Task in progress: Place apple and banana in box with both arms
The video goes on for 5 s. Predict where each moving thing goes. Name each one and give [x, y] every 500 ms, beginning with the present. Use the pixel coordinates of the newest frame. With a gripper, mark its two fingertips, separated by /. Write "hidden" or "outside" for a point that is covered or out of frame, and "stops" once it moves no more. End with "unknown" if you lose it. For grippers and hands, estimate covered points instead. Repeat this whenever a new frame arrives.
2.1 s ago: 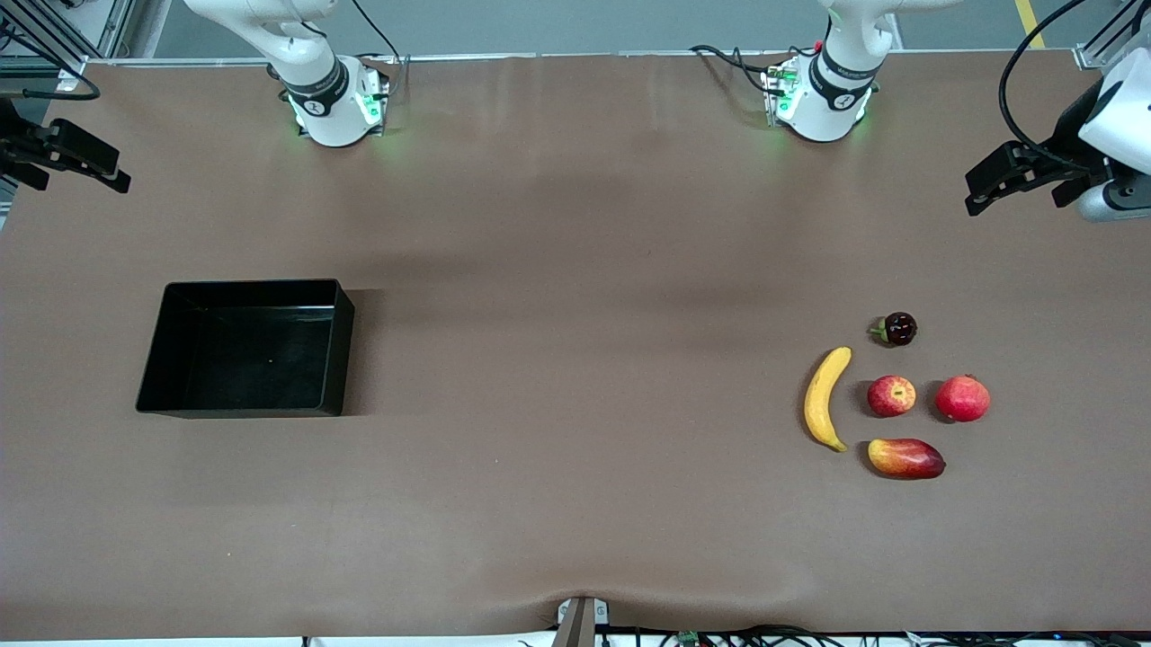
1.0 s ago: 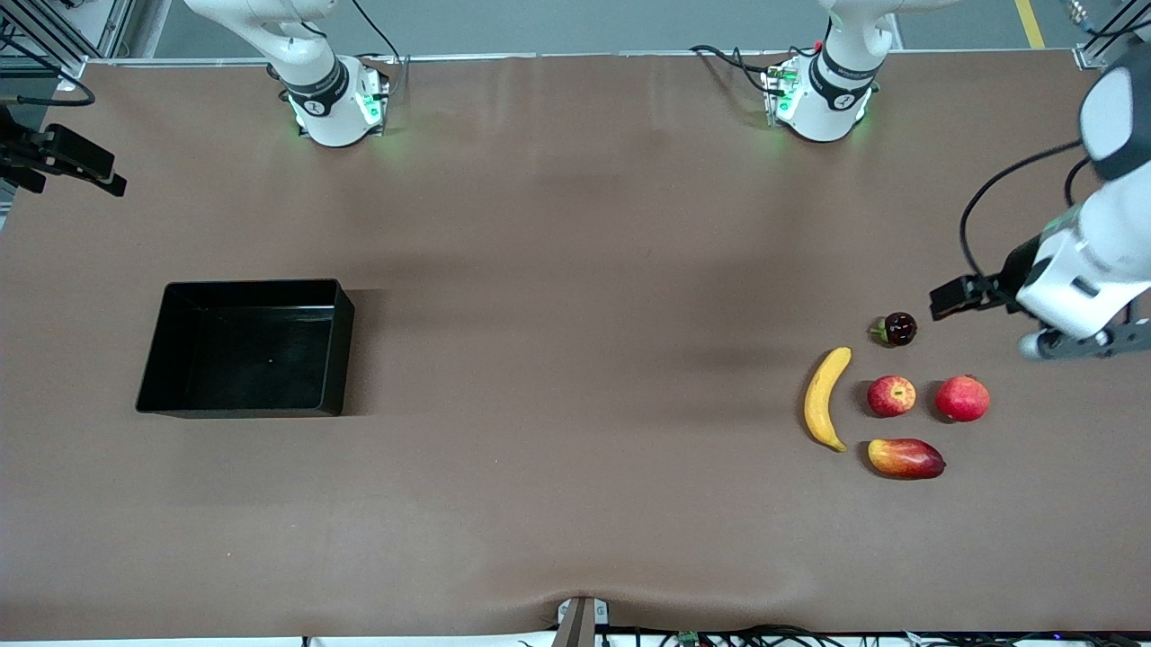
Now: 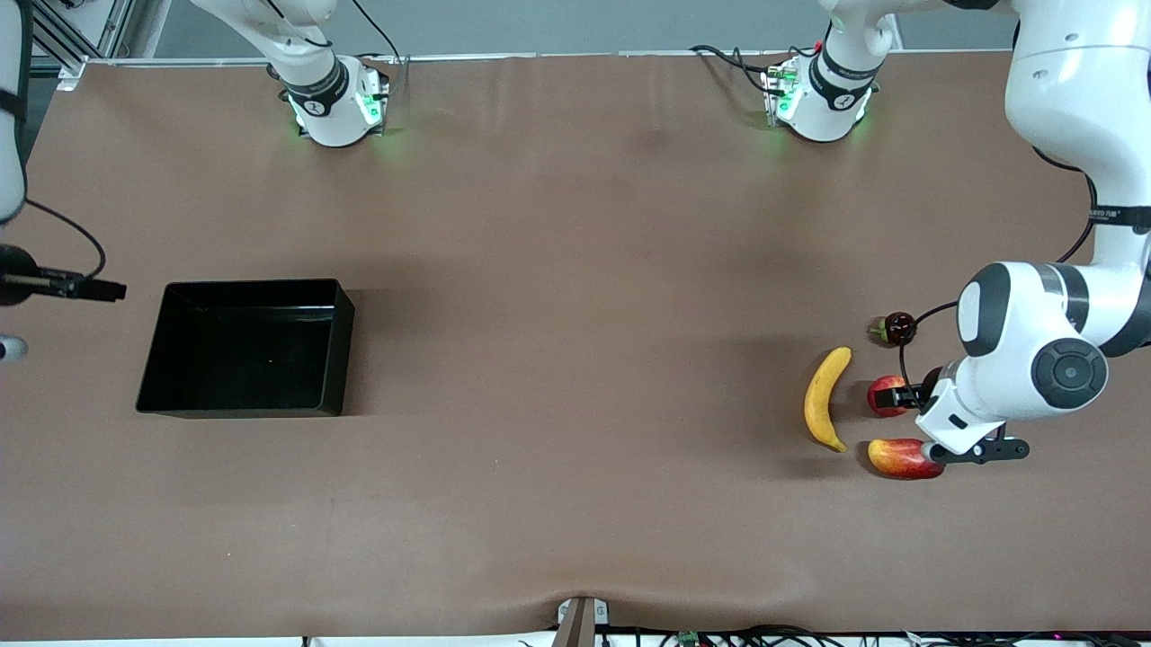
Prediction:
black box: [246, 349] [246, 349] [246, 349] [250, 348] [275, 345] [353, 337] [495, 325] [598, 307] [611, 302] stops
red-yellow apple: [892, 395] [892, 395] [892, 395] [893, 395] [899, 395] [898, 392] [876, 382] [865, 369] [841, 358] [822, 349] hidden
robot's left gripper: [885, 401]/[940, 397] [874, 400]/[926, 396] [873, 400]/[923, 395] [877, 398]/[914, 395] [886, 397]/[929, 395] [881, 396]/[926, 395] [860, 382]/[906, 382] [842, 367]/[890, 367] [825, 357]/[871, 355] [790, 347]/[836, 343] [703, 314]/[747, 308]
robot's right gripper: [56, 280]/[119, 292] [75, 329]/[130, 335] [128, 348]/[166, 349] [156, 349]/[159, 349] [170, 341]/[173, 341] [253, 344]/[256, 343] [402, 327]/[404, 327] [512, 302]/[515, 302] [516, 304]/[524, 304] [435, 315]/[480, 322] [222, 309]/[273, 326]

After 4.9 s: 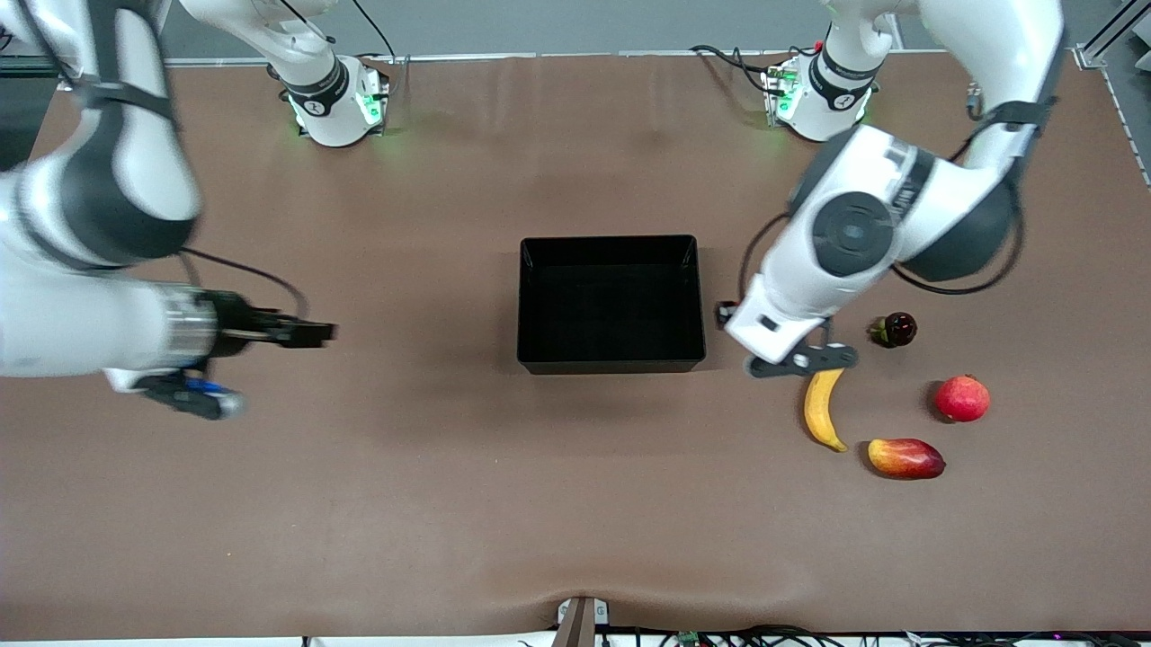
robot's left gripper: [732, 325]/[777, 319] [641, 292]/[681, 286] [628, 289]/[663, 282] [631, 292]/[665, 285] [624, 300]/[665, 292] [651, 295]/[706, 279] [767, 340]/[826, 335] [799, 379]/[852, 387] [792, 387]/[841, 396] [801, 389]/[825, 394] [791, 376]/[812, 379]
robot's right gripper: [275, 316]/[328, 330] [75, 279]/[140, 293] [8, 194]/[83, 207] [40, 186]/[116, 194] [37, 184]/[115, 192] [19, 182]/[97, 190] [8, 183]/[86, 189] [7, 183]/[86, 187] [8, 181]/[86, 186] outside/[78, 185] outside/[76, 186]

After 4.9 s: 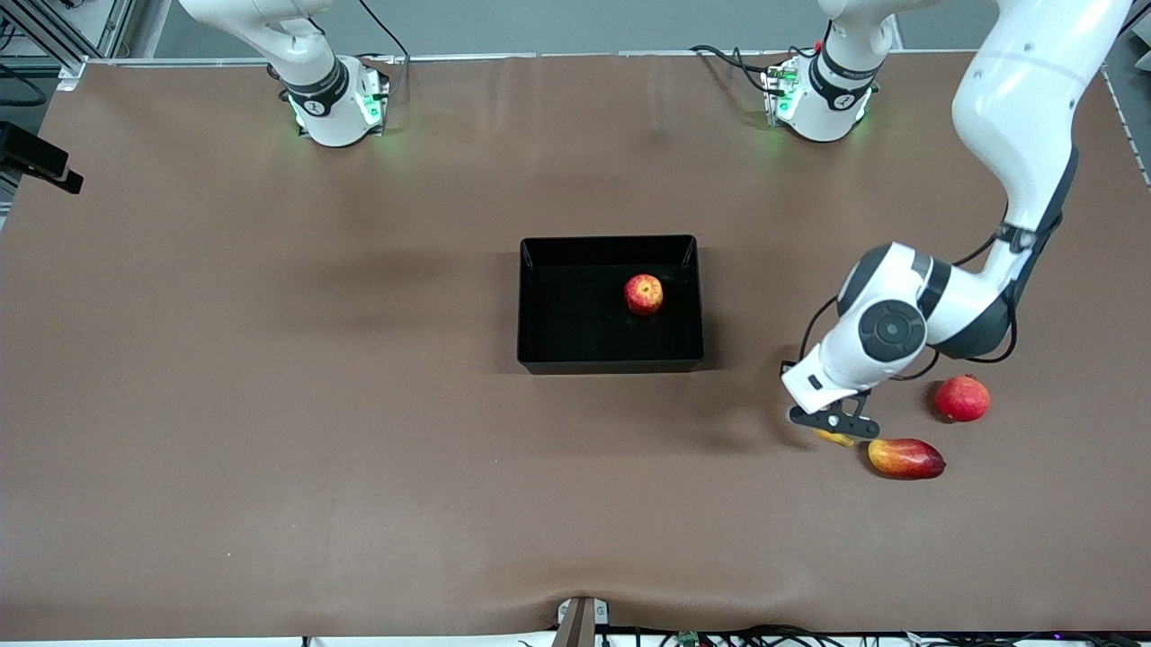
yellow banana: [827, 395] [760, 351] [653, 300] [600, 300] [589, 309] [584, 312] stops
robot's left gripper: [801, 387]/[821, 390] [731, 342]/[753, 345] [622, 290]/[643, 291] [573, 302]/[592, 300] [563, 314]/[581, 312] [554, 317]/[579, 314] [596, 325]/[653, 315] [824, 315]/[894, 292] [925, 259]/[1005, 251] [966, 200]/[1045, 195] [972, 194]/[1051, 190]

